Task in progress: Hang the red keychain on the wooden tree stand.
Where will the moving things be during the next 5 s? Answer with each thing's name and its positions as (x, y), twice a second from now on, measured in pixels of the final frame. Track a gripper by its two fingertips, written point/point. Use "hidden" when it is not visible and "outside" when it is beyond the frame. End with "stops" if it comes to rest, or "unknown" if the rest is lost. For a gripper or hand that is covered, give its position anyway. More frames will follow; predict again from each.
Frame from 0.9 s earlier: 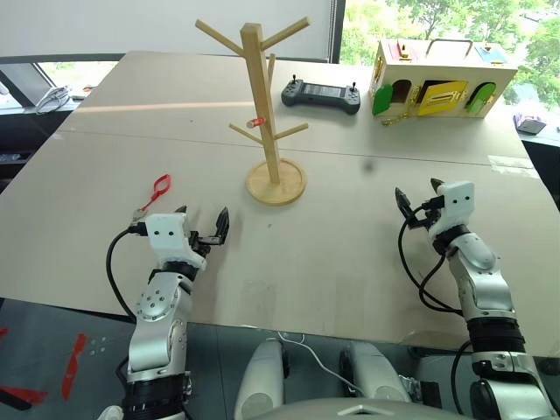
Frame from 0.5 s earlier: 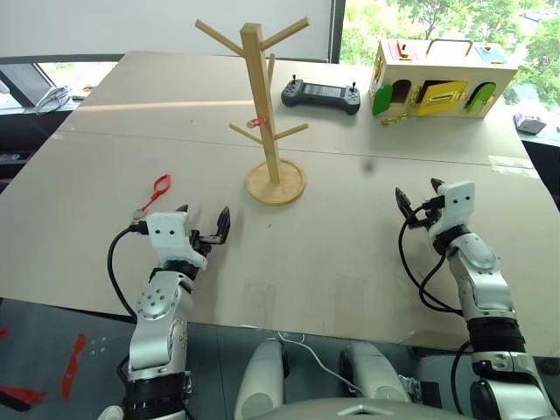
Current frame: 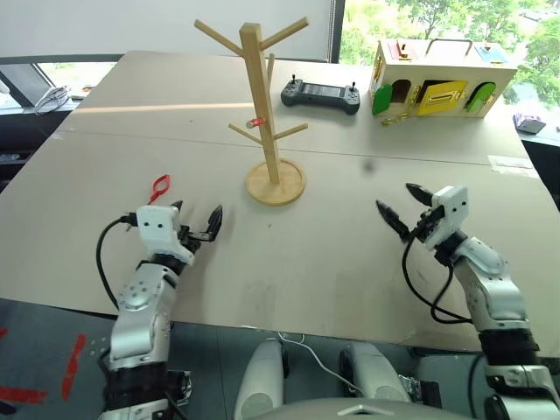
red keychain: (151, 199) (151, 199) (151, 199) (151, 199) (151, 199) (155, 198) (225, 169) (242, 144) (251, 144) (261, 144) (270, 144)
left gripper: (182, 200)/(220, 205) (146, 197)/(183, 206) (141, 189)/(176, 196) (140, 193)/(174, 200) (146, 194)/(169, 199) (158, 195)/(164, 197) (221, 169)/(226, 172) (243, 144)/(248, 146) (247, 144)/(262, 149) (251, 144)/(275, 153) (246, 138)/(287, 151)
right gripper: (376, 200)/(405, 184) (367, 267)/(375, 223) (356, 275)/(364, 229) (355, 270)/(365, 226) (354, 267)/(365, 223) (353, 266)/(366, 222) (403, 207)/(418, 160) (431, 189)/(446, 145) (429, 189)/(445, 145) stops

